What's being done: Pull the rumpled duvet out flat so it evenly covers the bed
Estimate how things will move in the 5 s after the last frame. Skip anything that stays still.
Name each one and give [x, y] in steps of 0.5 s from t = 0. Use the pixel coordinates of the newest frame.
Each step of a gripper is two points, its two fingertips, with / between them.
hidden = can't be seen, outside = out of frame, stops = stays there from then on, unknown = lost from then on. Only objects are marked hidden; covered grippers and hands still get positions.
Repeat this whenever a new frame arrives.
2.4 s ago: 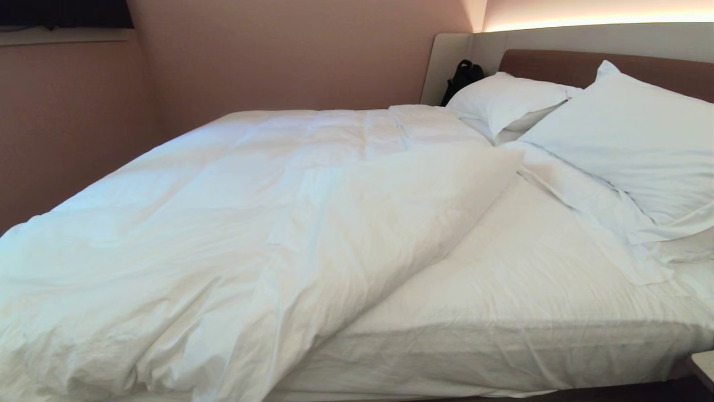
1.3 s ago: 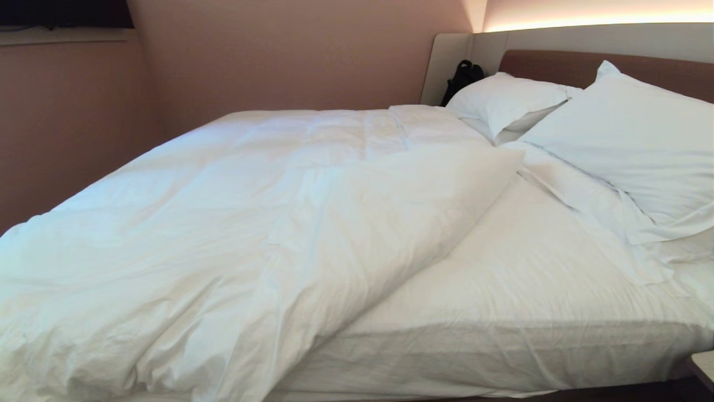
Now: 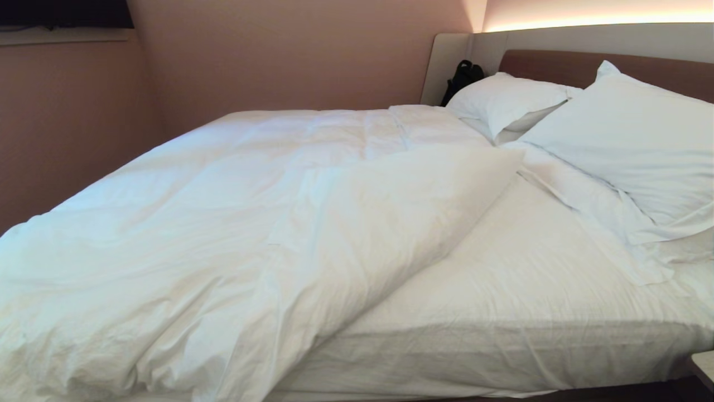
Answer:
robot's right gripper: outside outside outside outside outside outside outside outside [565, 187]/[566, 187] [476, 173]/[476, 173] [436, 187]/[436, 187]

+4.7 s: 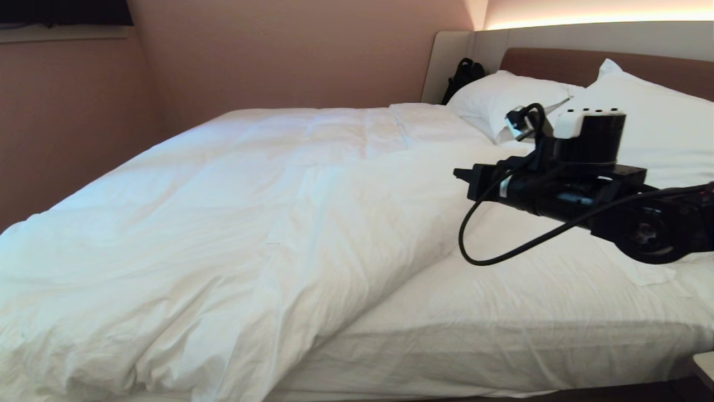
robot's right gripper: [459, 173]/[459, 173] [431, 193]/[431, 193] [428, 190]/[428, 190] [418, 194]/[418, 194] [414, 202]/[414, 202] [405, 207]/[418, 203] [396, 208]/[426, 201] [385, 222]/[420, 213] [381, 237]/[415, 227] [381, 244]/[415, 233] [390, 241]/[407, 236]

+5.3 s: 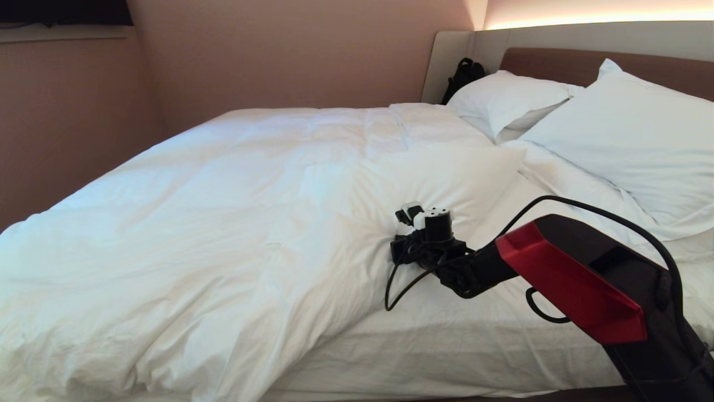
robot's right gripper: [399, 238]/[399, 238] [406, 229]/[406, 229] [418, 227]/[418, 227] [434, 215]/[434, 215] [430, 180]/[430, 180] [422, 198]/[422, 198] [429, 232]/[429, 232] [421, 235]/[442, 234] [420, 229]/[454, 228] [410, 239]/[446, 238] [408, 243]/[444, 242]

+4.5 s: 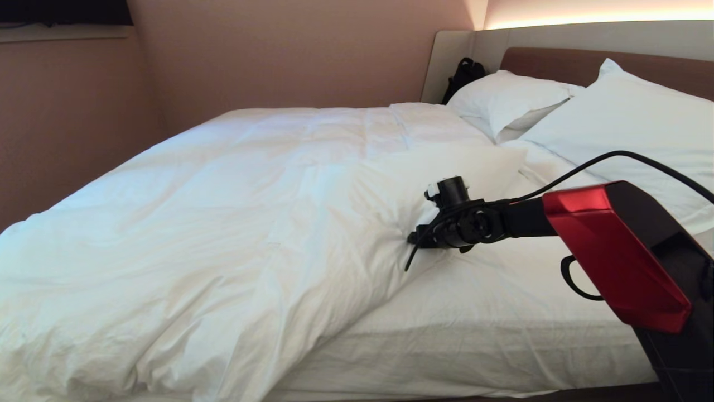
robot's right gripper: [410, 239]/[447, 238] [408, 242]/[444, 242] [410, 248]/[446, 246] [412, 250]/[445, 248] [422, 249]/[436, 248] [428, 248]/[432, 248] [440, 243]/[441, 243] [458, 257]/[458, 257] [460, 268]/[460, 268] [458, 268]/[463, 267] [448, 260]/[475, 256]

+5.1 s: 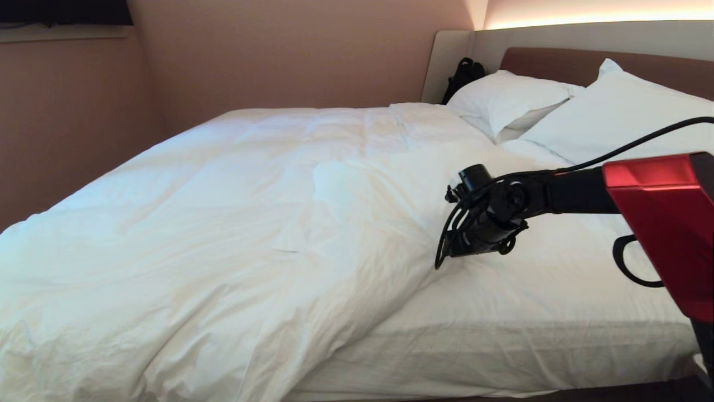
robot's right gripper: [446, 254]/[477, 249] [435, 218]/[474, 212] [414, 213]/[452, 206] [399, 229]/[434, 222] [398, 253]/[430, 243] [404, 258]/[426, 250] [414, 248]/[429, 243] [446, 239]/[446, 239] [483, 240]/[483, 240] [492, 267]/[492, 267] [488, 286]/[495, 285]

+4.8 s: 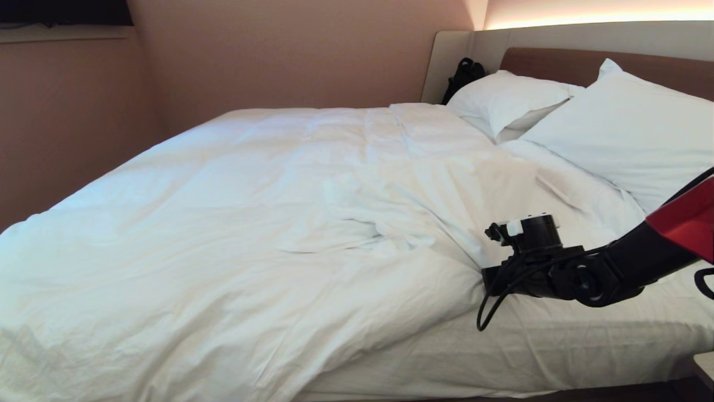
robot's right gripper: [491, 282]/[492, 282] [480, 283]/[502, 279] [472, 249]/[510, 241] [473, 213]/[498, 209] [469, 193]/[469, 193] [463, 190]/[463, 190] [465, 207]/[465, 207] [469, 223]/[470, 223] [464, 226]/[472, 227] [453, 234]/[484, 231] [445, 229]/[482, 224]

